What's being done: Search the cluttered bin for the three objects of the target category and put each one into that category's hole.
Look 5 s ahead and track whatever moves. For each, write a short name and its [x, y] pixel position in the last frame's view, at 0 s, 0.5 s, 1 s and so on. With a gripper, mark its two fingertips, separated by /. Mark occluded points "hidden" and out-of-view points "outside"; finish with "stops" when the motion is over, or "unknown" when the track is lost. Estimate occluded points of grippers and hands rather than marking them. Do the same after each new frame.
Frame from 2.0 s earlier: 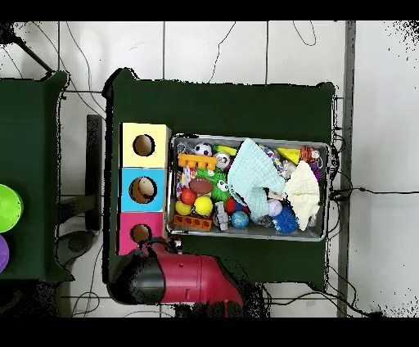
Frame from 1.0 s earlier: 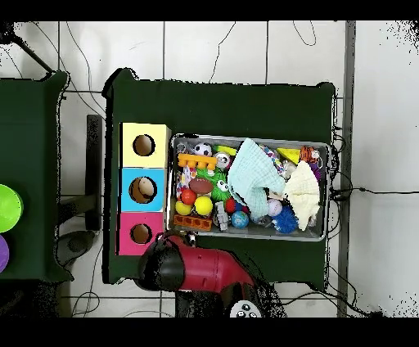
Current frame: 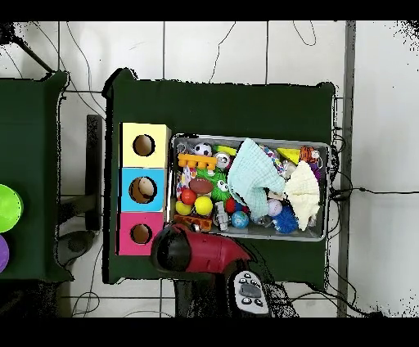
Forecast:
red ball: [189, 196] [189, 196] [189, 195] [190, 193] [189, 193] [187, 189] [184, 183] [181, 180] [181, 178] [181, 173] [180, 171]
gripper: [179, 225]/[192, 224] [178, 217]/[190, 216] [181, 209]/[193, 208] [183, 204]/[195, 203] [185, 199]/[198, 199] [184, 197]/[196, 196] [179, 189]/[192, 189] [176, 187]/[189, 186] [177, 185]/[189, 184] [177, 178]/[189, 177] [185, 180]/[185, 180]

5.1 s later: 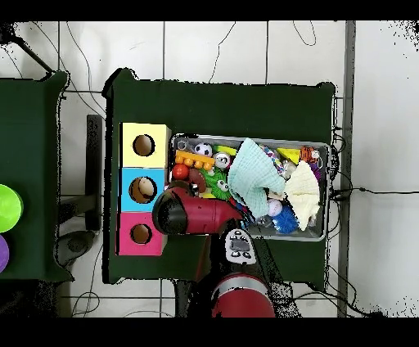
gripper: [186, 180]/[186, 180] [186, 180]/[186, 180] [193, 186]/[193, 186] [202, 185]/[202, 185] [198, 185]/[198, 185] [182, 185]/[194, 185] [175, 187]/[187, 187] [173, 191]/[186, 190] [176, 193]/[188, 191] [179, 194]/[191, 192] [181, 198]/[193, 197]

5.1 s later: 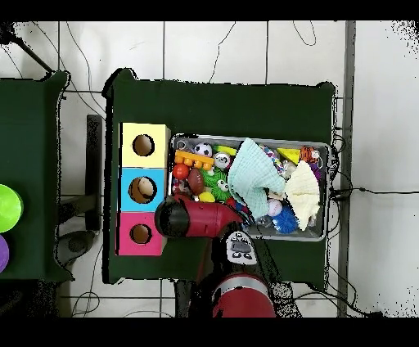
polka-dot party hat: [181, 187] [181, 187] [180, 188] [179, 189] [179, 189] [179, 190] [178, 191] [178, 192] [178, 194] [179, 196] [184, 202]
gripper: [181, 198]/[193, 197] [181, 192]/[193, 191] [179, 191]/[190, 190] [177, 191]/[188, 190] [177, 189]/[189, 188] [177, 186]/[189, 185] [178, 187]/[189, 185] [180, 187]/[180, 187] [178, 187]/[178, 187] [178, 210]/[178, 210] [177, 218]/[177, 218]

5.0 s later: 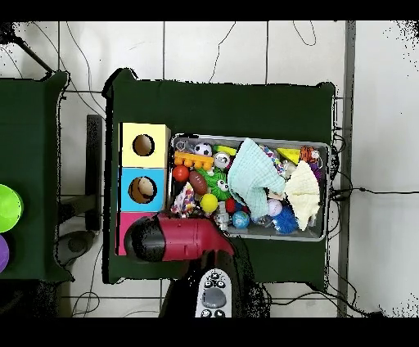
polka-dot party hat: [184, 202] [191, 185] [191, 178] [184, 165] [173, 165] [164, 166] [157, 161] [149, 155] [147, 153] [144, 149] [144, 145]
gripper: [178, 217]/[178, 217] [183, 202]/[183, 202] [181, 196]/[181, 196] [174, 182]/[174, 182] [160, 179]/[160, 179] [151, 179]/[151, 179] [144, 172]/[144, 172] [135, 164]/[135, 164] [130, 161]/[130, 161] [125, 156]/[125, 156] [126, 152]/[126, 152]

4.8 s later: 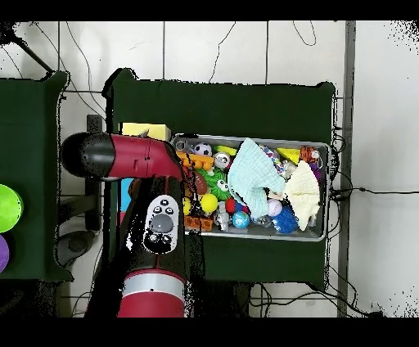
polka-dot party hat: [142, 147] [147, 142] [156, 138] stops
gripper: [125, 153]/[125, 153] [134, 150]/[134, 150] [146, 148]/[146, 148] [150, 146]/[150, 146] stops

